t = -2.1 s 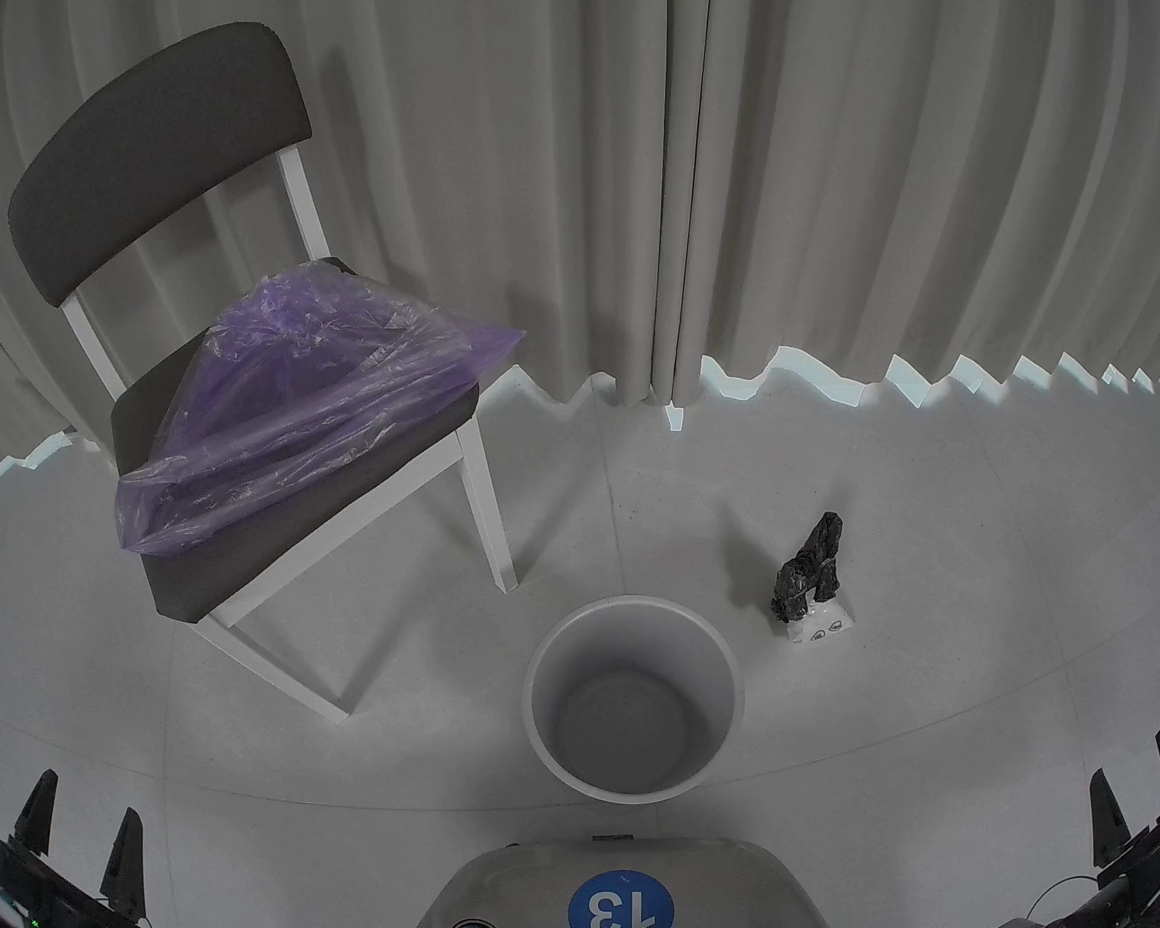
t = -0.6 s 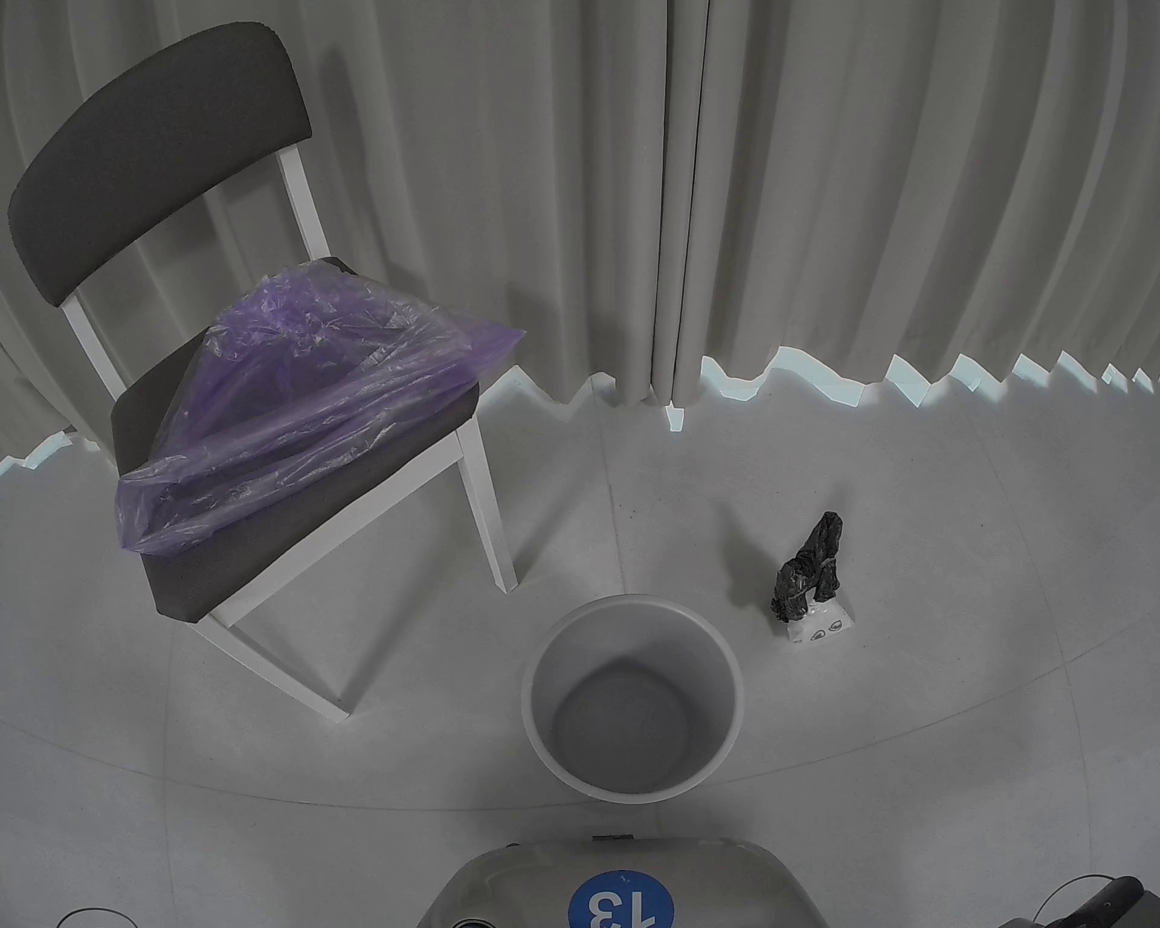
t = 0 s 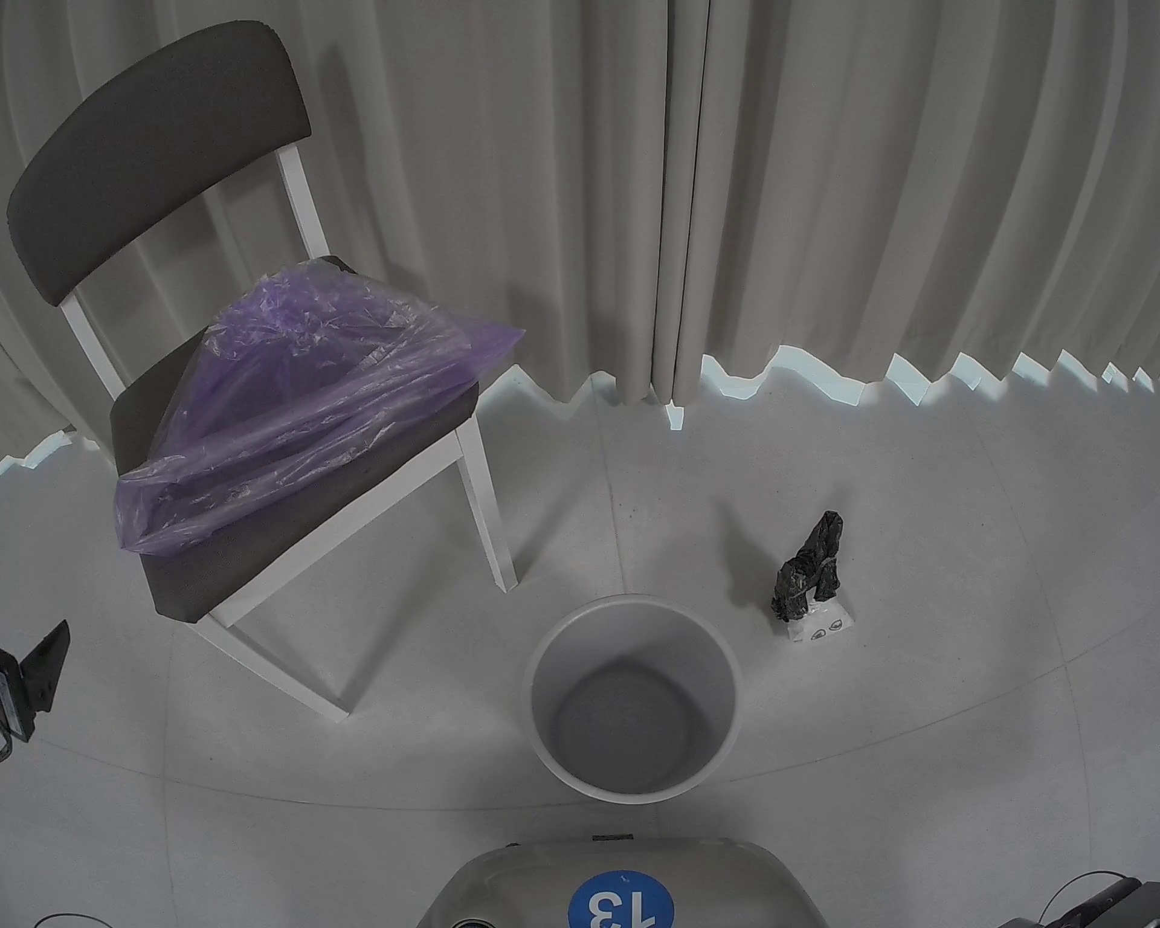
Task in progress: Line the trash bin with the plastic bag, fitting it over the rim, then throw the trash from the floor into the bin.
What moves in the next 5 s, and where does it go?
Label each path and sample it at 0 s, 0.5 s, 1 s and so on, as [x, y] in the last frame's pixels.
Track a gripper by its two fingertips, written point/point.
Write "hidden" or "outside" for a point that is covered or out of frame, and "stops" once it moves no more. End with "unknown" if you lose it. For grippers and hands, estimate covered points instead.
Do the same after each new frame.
purple plastic bag: [304, 401] [304, 401] [304, 401] [304, 401] [304, 401] [304, 399] [303, 392] [301, 366] [279, 324] [265, 329] [237, 361]
robot's left gripper: outside/[72, 635] [43, 570]/[123, 579] [57, 547]/[131, 546] [82, 527]/[154, 524] [94, 526]/[165, 523] [127, 522]/[130, 521] [119, 489]/[123, 489] [119, 369]/[123, 368] [99, 209]/[102, 208] [92, 100]/[95, 97] [87, 61]/[90, 58]
robot's right gripper: outside outside outside outside outside outside outside outside [1112, 368]/[1138, 388] [990, 431]/[1047, 425] [814, 482]/[903, 444]

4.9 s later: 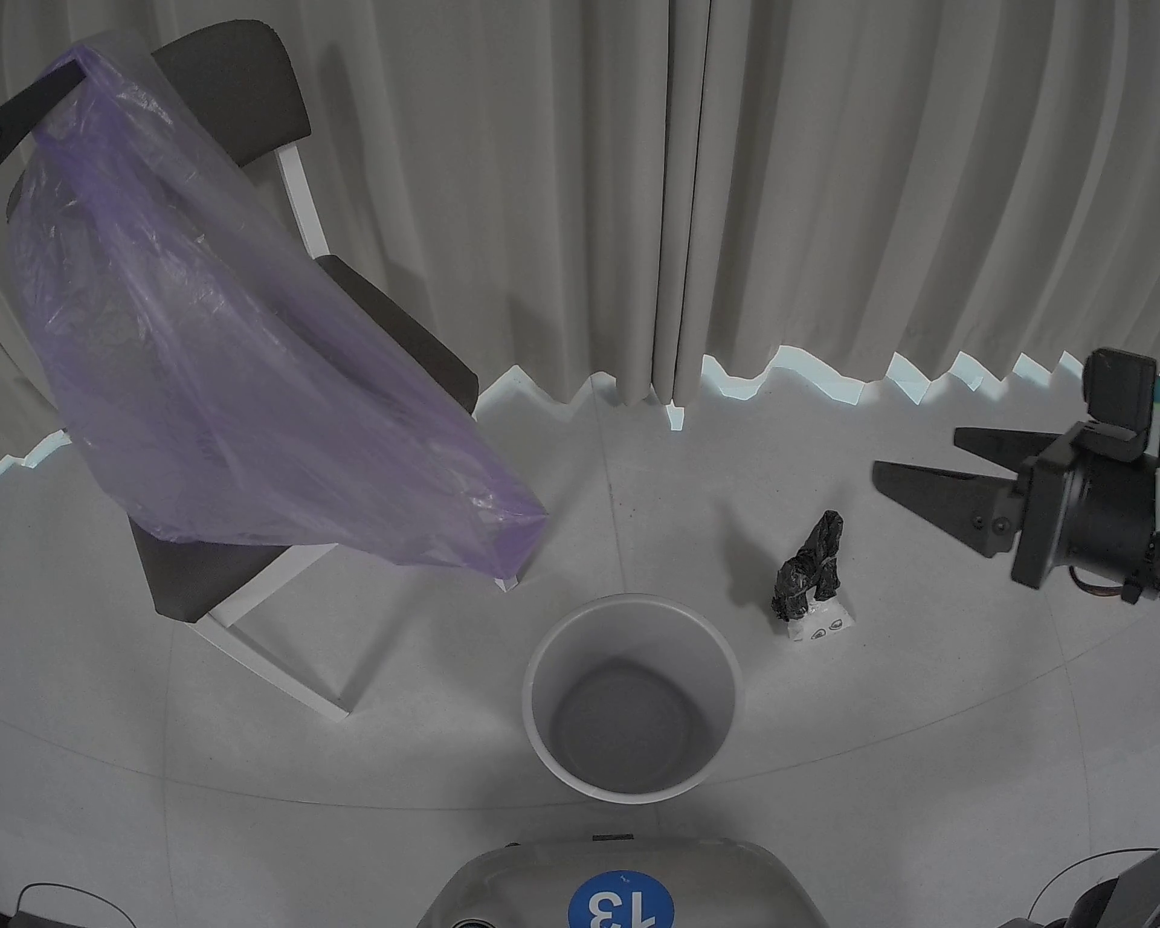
purple plastic bag: [237, 362] [234, 355] [231, 348] [223, 344] [212, 351] [212, 356] [211, 358] [214, 361] [222, 366] [230, 371] [272, 399]
robot's left gripper: [91, 66]/[94, 63] [60, 41]/[62, 37] [42, 35]/[44, 31] [27, 40]/[29, 36] [18, 44]/[19, 41] [18, 47]/[19, 44] [16, 47]/[17, 44] [12, 47]/[14, 43] [11, 46]/[12, 43] [12, 48]/[13, 45] [18, 66]/[19, 63]
robot's right gripper: [863, 475]/[943, 442] [662, 506]/[775, 464] [546, 550]/[668, 504] [478, 540]/[599, 503] [489, 512]/[604, 485] [474, 512]/[587, 493] [463, 522]/[576, 508] [455, 519]/[569, 509] [509, 516]/[523, 515] [515, 519]/[521, 518] [561, 534]/[567, 533]

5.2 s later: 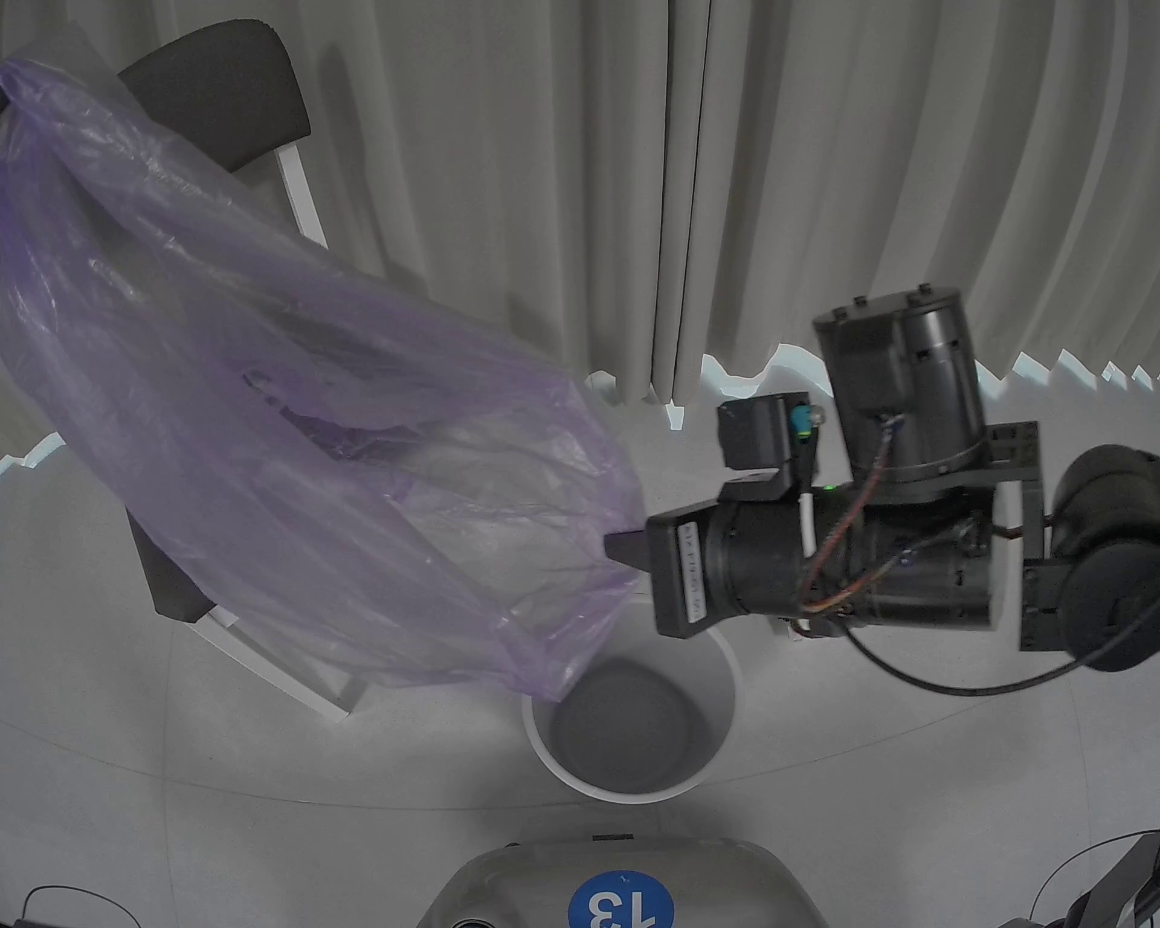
purple plastic bag: [297, 417] [455, 495] [540, 571] [582, 604] [616, 622] [640, 613] [663, 620] [647, 643] [660, 648] [679, 654] [686, 661]
robot's left gripper: [32, 84]/[33, 81] [126, 271]/[129, 273] [201, 457]/[205, 460] [228, 545]/[232, 548] [323, 520]/[327, 522] [370, 516]/[375, 518] [436, 529]/[441, 530] [452, 567]/[457, 569] [475, 556]/[480, 557] [553, 521]/[558, 522] [547, 564]/[552, 564]
robot's right gripper: [618, 550]/[625, 549] [801, 554]/[806, 551] [895, 564]/[899, 561] [910, 584]/[914, 582] [908, 574]/[912, 572] [908, 571]/[912, 570] [870, 545]/[874, 544] [815, 580]/[819, 580] [783, 612]/[787, 612] [828, 611]/[831, 612] [822, 623]/[825, 623]

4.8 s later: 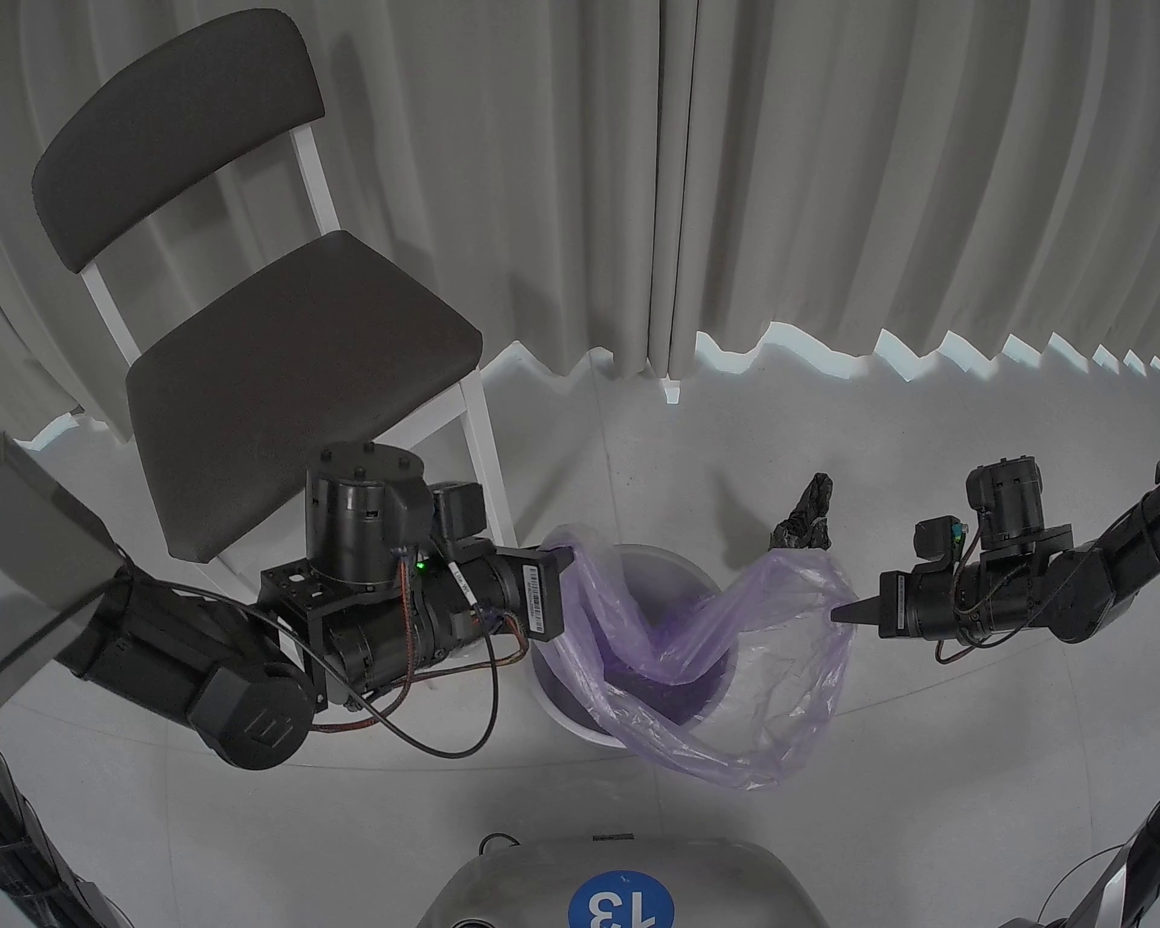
purple plastic bag: [698, 660] [667, 663] [647, 641] [658, 643] [676, 652] [676, 663] [663, 675] [650, 688] [652, 685] [668, 676] [657, 679]
robot's left gripper: [562, 558]/[567, 559] [528, 566]/[532, 566] [502, 564]/[506, 564] [490, 536]/[494, 536] [554, 530]/[558, 530] [580, 546]/[584, 546] [515, 582]/[518, 582] [491, 621]/[494, 621] [508, 590]/[511, 590] [559, 586]/[562, 586] [523, 584]/[527, 584]
robot's right gripper: [833, 622]/[836, 622] [791, 599]/[794, 600] [760, 573]/[764, 572] [738, 615]/[741, 614] [801, 638]/[804, 637] [827, 643]/[830, 642] [791, 634]/[794, 633] [787, 669]/[790, 668] [771, 652]/[774, 651] [802, 638]/[805, 638] [783, 653]/[786, 653]

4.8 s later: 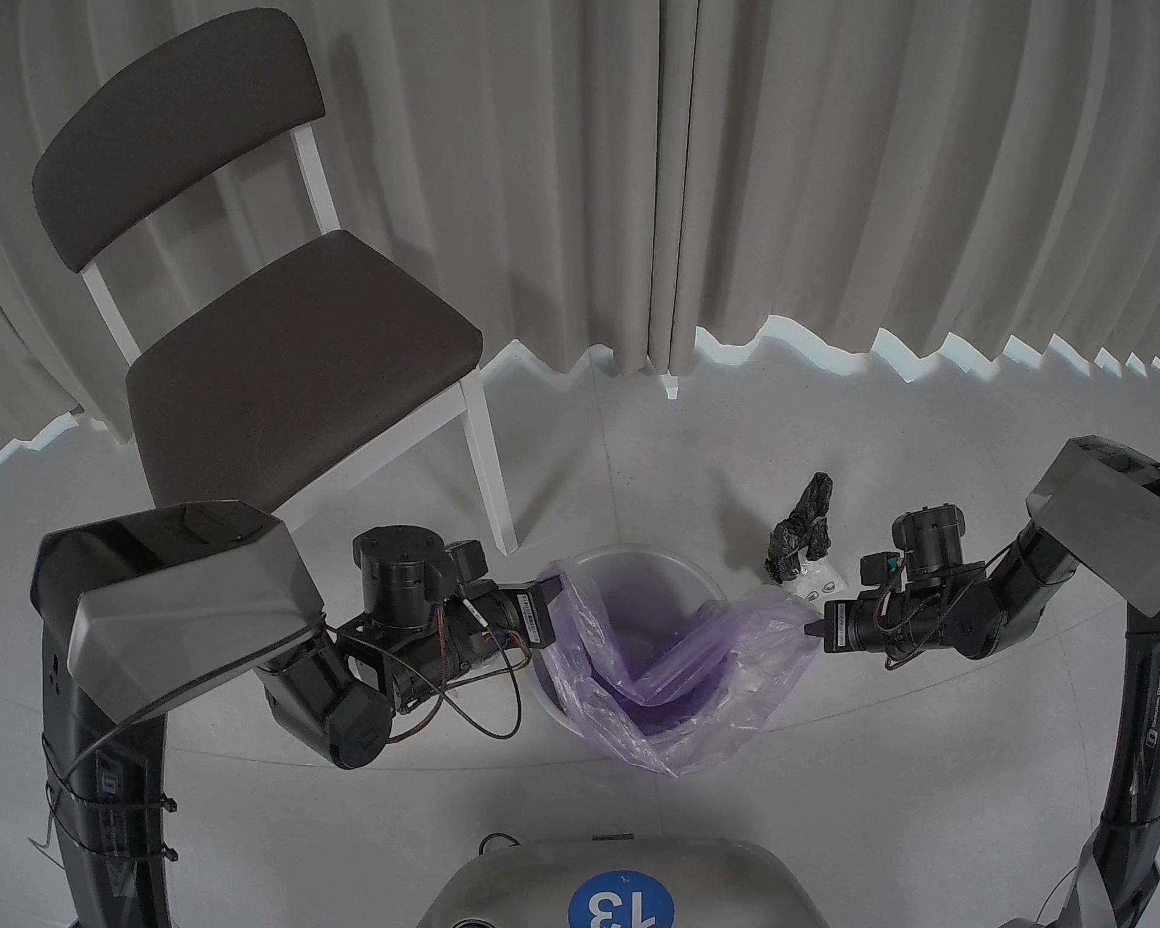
purple plastic bag: [676, 674] [629, 687] stops
robot's left gripper: [555, 584]/[558, 584] [497, 587]/[500, 587] [508, 587]/[511, 587] [505, 593]/[508, 592] [489, 590]/[493, 590] [501, 596]/[505, 596] [506, 602]/[509, 602] [504, 601]/[507, 601] [509, 624]/[512, 624] [488, 621]/[530, 622] [427, 629]/[498, 636]
robot's right gripper: [805, 636]/[809, 636] [750, 674]/[754, 674] [774, 646]/[777, 646] [762, 663]/[765, 662] [750, 666]/[753, 665] [772, 675]/[775, 674] [749, 686]/[807, 666] [764, 672]/[825, 648] stops

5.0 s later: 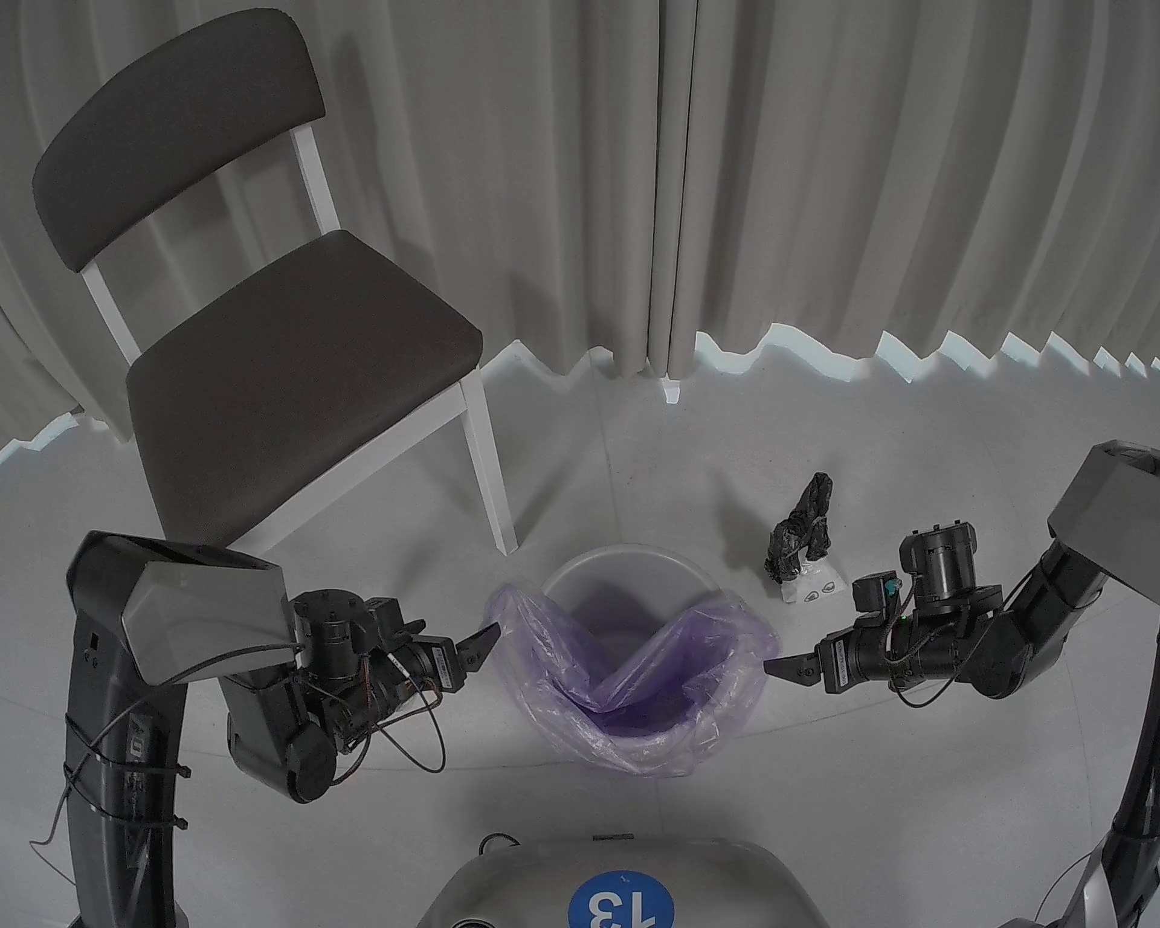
robot's left gripper: [427, 629]/[498, 636] [430, 633]/[501, 641] [438, 637]/[507, 643] [459, 653]/[529, 660] [427, 649]/[498, 655] [408, 638]/[480, 645] [400, 624]/[476, 636] [389, 597]/[469, 611] [381, 592]/[460, 606] [380, 600]/[458, 612] [381, 605]/[458, 617]
robot's right gripper: [767, 669]/[828, 644] [769, 661]/[828, 641] [754, 664]/[812, 647] [745, 683]/[802, 666] [775, 673]/[830, 658] [802, 650]/[860, 632] [782, 602]/[838, 537] [735, 639]/[763, 549] [703, 640]/[730, 557] [693, 662]/[717, 585] [695, 662]/[712, 605]

